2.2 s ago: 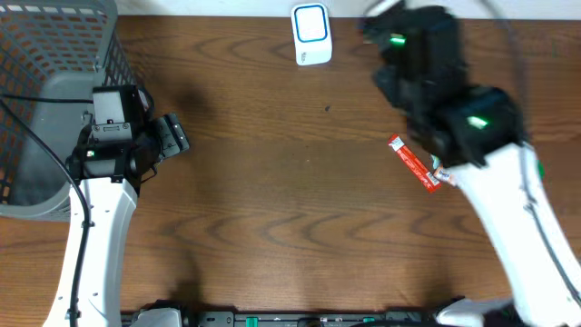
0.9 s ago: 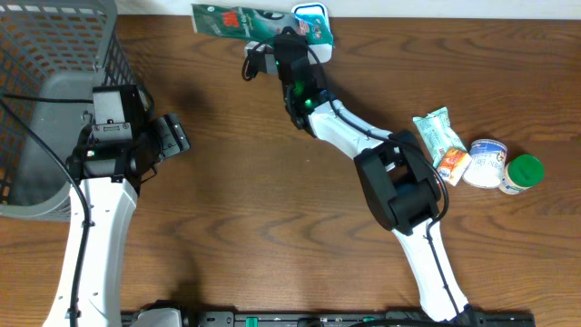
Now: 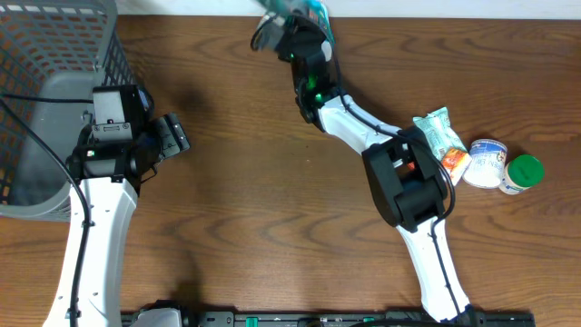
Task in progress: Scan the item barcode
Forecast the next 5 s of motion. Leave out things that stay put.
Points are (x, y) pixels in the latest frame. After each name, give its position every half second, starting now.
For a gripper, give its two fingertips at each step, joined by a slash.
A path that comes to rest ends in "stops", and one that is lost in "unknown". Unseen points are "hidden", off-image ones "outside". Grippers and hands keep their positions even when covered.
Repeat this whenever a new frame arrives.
green and white 3M packet: (296, 5) hidden (393, 97) (408, 144) (397, 155) stops
robot's right gripper: (299, 12)/(299, 12) (337, 20)/(337, 20) (393, 131)/(393, 131) (376, 165)/(417, 160) (396, 144)/(443, 137) (397, 139)/(445, 133) (400, 133)/(449, 127) (465, 131)/(537, 123) (487, 248)/(561, 245) (478, 185)/(548, 186) (442, 173)/(499, 172)

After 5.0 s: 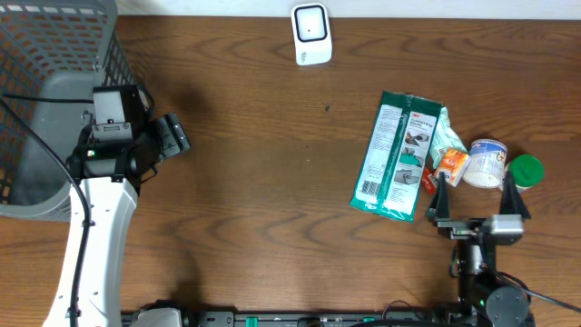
robot's left gripper: (139, 146)/(177, 130) (139, 146)/(177, 130) (139, 146)/(177, 130) (124, 142)/(165, 125) (84, 221)/(133, 203) (91, 236)/(137, 221) (83, 180)/(131, 177) (132, 178)/(169, 171) (148, 189)/(187, 183) stops
robot's right gripper: (444, 173)/(502, 172) (423, 185)/(472, 184) stops

